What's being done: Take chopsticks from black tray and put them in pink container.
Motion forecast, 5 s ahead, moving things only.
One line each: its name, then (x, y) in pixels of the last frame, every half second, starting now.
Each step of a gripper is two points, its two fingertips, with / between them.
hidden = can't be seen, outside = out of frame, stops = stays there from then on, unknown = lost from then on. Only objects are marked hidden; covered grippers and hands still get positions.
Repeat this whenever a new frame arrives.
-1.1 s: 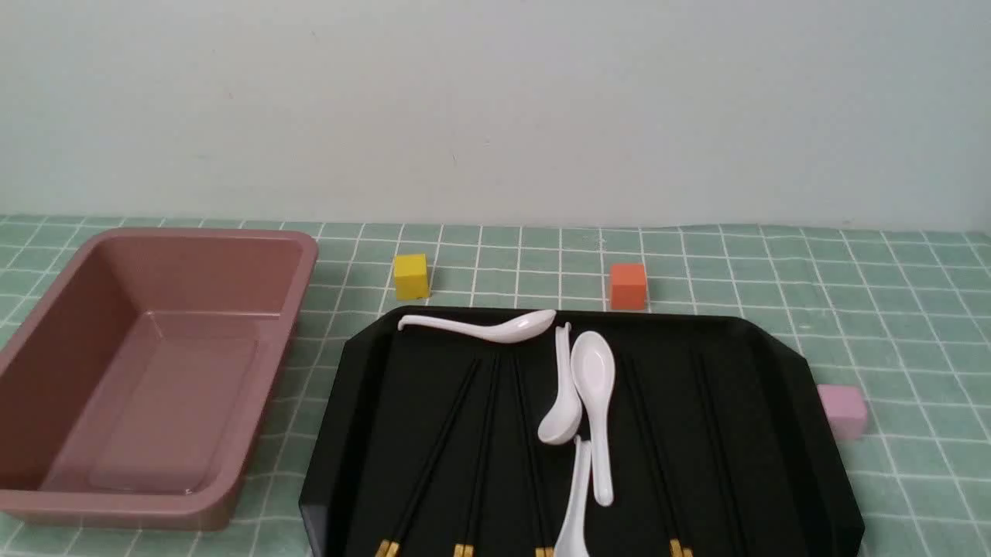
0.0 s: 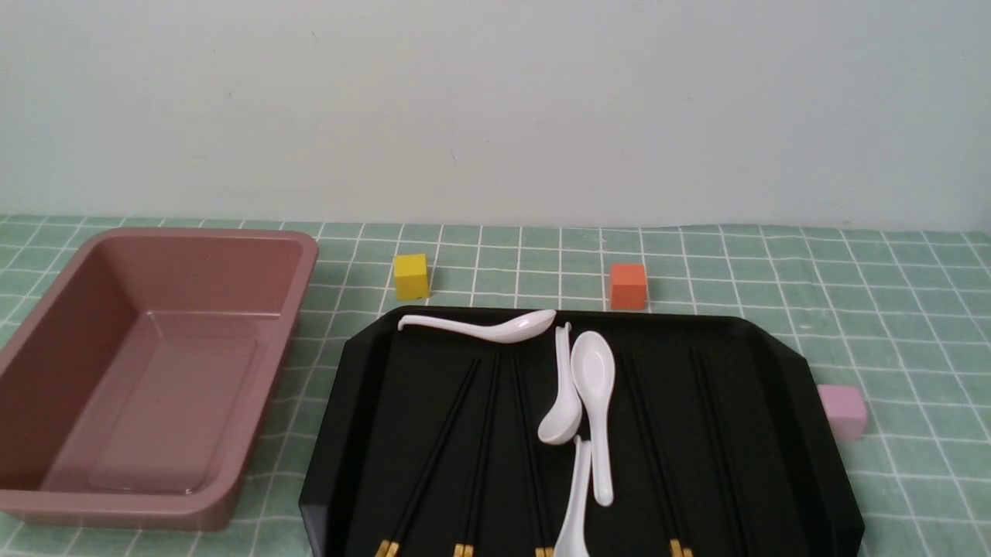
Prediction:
pair of black chopsticks with gold bands: (430, 461) (430, 461) (430, 461) (430, 461) (430, 461) (430, 461) (430, 461) (430, 461) (396, 387) (142, 302) (150, 413)
robot's left gripper: outside outside (87, 537)/(75, 515) (123, 495)/(123, 495) (352, 516)/(352, 516) (410, 470)/(417, 471) (415, 481)/(454, 489) (424, 489)/(443, 493) (423, 390)/(440, 389) (148, 320)/(166, 317) (139, 357)/(174, 353)

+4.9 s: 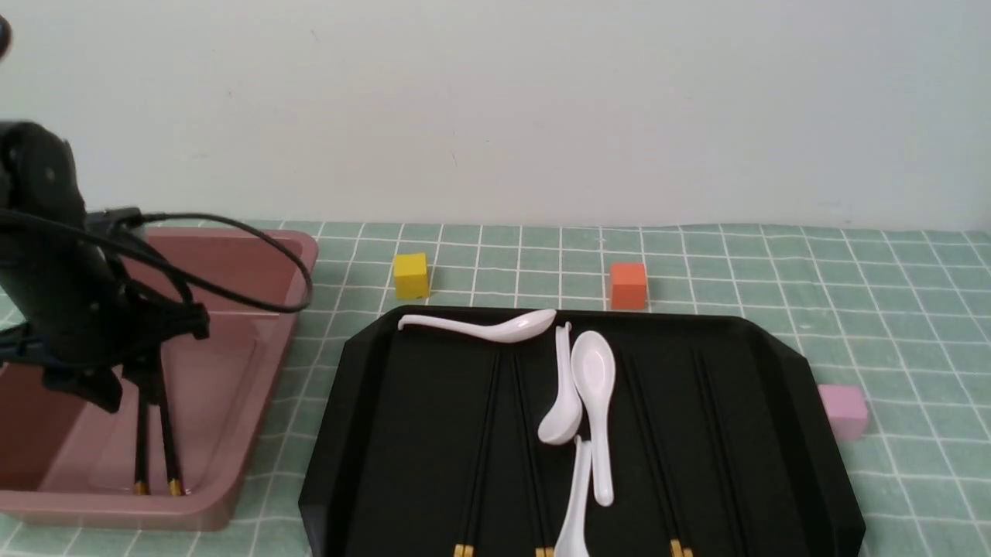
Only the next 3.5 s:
robot's left gripper: (148, 367)/(184, 363) (80, 389)/(80, 389) outside outside (26, 528)/(26, 528) outside stops

